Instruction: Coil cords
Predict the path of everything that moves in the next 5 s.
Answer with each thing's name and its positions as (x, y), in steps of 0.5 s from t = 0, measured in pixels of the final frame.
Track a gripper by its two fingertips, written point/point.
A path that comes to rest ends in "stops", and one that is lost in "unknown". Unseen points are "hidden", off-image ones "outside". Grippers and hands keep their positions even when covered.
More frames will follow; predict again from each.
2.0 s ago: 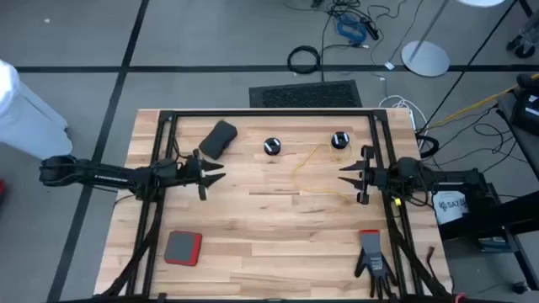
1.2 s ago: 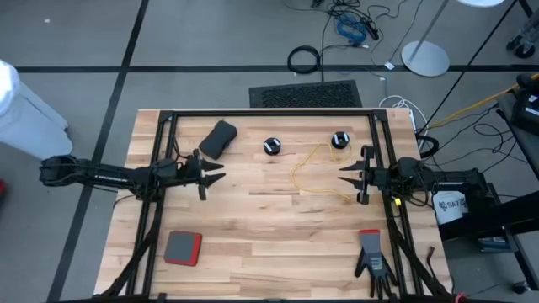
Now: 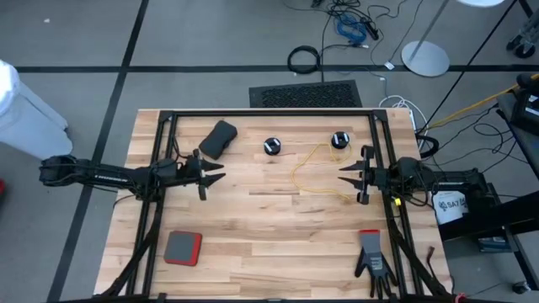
robot's left gripper: (225, 167)/(226, 175) (225, 167)/(226, 175) (225, 167)/(226, 175) (224, 163)/(226, 172) (224, 163)/(226, 172) (193, 140)/(194, 152) (223, 135)/(226, 145) (242, 166)/(244, 174) (224, 138)/(225, 151) (238, 126)/(241, 138) (239, 139)/(242, 150)

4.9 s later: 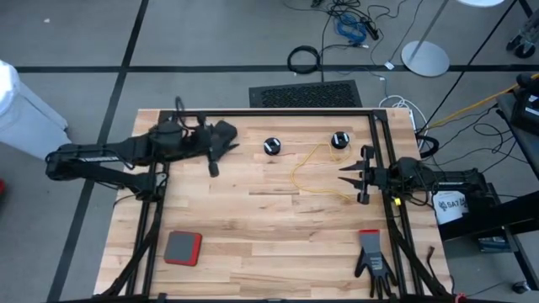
robot's left gripper: (238, 135)/(240, 145) (253, 159)/(255, 168) (265, 166)/(267, 174) (262, 165)/(263, 173) (257, 148)/(260, 155) (259, 140)/(262, 147) (260, 143)/(263, 149) (261, 145)/(264, 152) stops
robot's right gripper: (338, 176)/(339, 170) (351, 167)/(350, 161) (339, 160)/(340, 153) (302, 161)/(302, 155) (276, 162)/(276, 156) (271, 158)/(271, 149) (272, 154)/(274, 145) (273, 151)/(274, 144) (274, 152)/(274, 152) (279, 148)/(279, 148) (279, 152)/(280, 151)

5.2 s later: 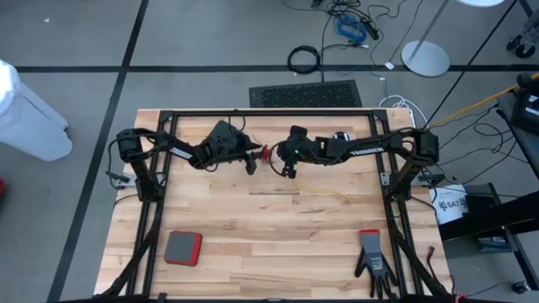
black spool of red wire: (266, 153) (266, 154) (271, 150) (272, 151) (274, 151) (277, 147) (281, 142) (279, 140) (276, 139) (274, 137) (271, 131)
robot's left gripper: (261, 147)/(265, 153) (262, 148)/(265, 154) (269, 152)/(270, 154) (271, 156)/(271, 156) (267, 151)/(267, 151) (267, 138)/(267, 138) (274, 141)/(274, 141) (275, 142)/(275, 142) (267, 141)/(267, 141) (268, 134)/(268, 134) (264, 131)/(264, 131)
robot's right gripper: (279, 152)/(280, 150) (279, 152)/(279, 150) (279, 156)/(279, 154) (286, 159)/(286, 157) (285, 163)/(285, 161) (274, 161)/(275, 159) (274, 157)/(275, 153) (273, 156)/(273, 154) (277, 154)/(277, 154) (284, 168)/(284, 168) (279, 184)/(279, 184)

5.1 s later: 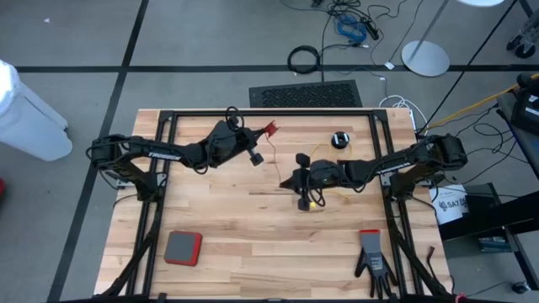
black spool of red wire: (270, 130) (274, 134) (276, 137) (279, 141) stops
robot's left gripper: (264, 131)/(264, 131) (267, 136)/(267, 136) (273, 142)/(273, 142) (274, 144)/(274, 144) (275, 145)/(275, 145) (275, 145)/(275, 145) (275, 147)/(275, 147) (275, 147)/(275, 148) (276, 148)/(276, 149) (275, 146)/(276, 151) (273, 143)/(275, 148)
robot's right gripper: (281, 186)/(281, 185) (295, 176)/(296, 170) (293, 157)/(295, 150) (291, 150)/(294, 142) (287, 148)/(292, 137) (285, 145)/(289, 137) (285, 144)/(289, 136) stops

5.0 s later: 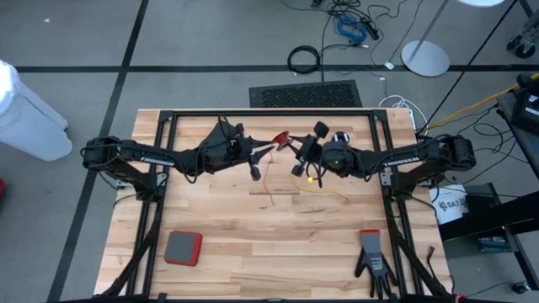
black spool of red wire: (282, 141) (282, 141) (281, 141) (281, 143) (287, 155) (291, 161) (291, 161) (291, 160) (291, 158) (293, 160) (293, 168)
robot's left gripper: (273, 143)/(275, 148) (272, 139)/(274, 143) (272, 138)/(274, 142) (272, 137)/(274, 142) (273, 139)/(274, 142) (271, 151)/(272, 154) (276, 165)/(276, 168) (277, 166)/(277, 169) (278, 167)/(278, 169) (277, 166)/(278, 168) (277, 160)/(277, 163)
robot's right gripper: (287, 141)/(289, 137) (286, 142)/(289, 137) (286, 142)/(289, 138) (285, 145)/(287, 140) (285, 145)/(287, 140) (293, 161)/(294, 157) (290, 172)/(290, 167) (288, 169)/(288, 165) (289, 159)/(289, 159) (288, 160)/(288, 160) (293, 167)/(293, 167)

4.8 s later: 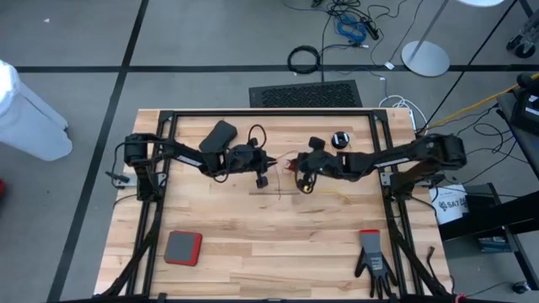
black spool of red wire: (294, 166) (291, 172) (291, 174) (291, 174) (291, 173) (291, 169) (291, 161) (291, 152) (291, 144) (294, 143) (297, 144)
robot's left gripper: (276, 160)/(277, 163) (279, 169)/(280, 172) (280, 172)/(280, 175) (280, 173)/(280, 175) (280, 173)/(280, 175) (281, 166)/(281, 169) (287, 161)/(287, 167) (291, 155)/(292, 164) (297, 155)/(299, 164) (297, 157)/(298, 158) (299, 162)/(299, 162)
robot's right gripper: (293, 162)/(293, 162) (290, 169)/(290, 169) (290, 171)/(290, 171) (291, 174)/(291, 172) (291, 170)/(291, 170) (290, 164)/(290, 164) (299, 146)/(299, 146) (296, 139)/(296, 139) stops

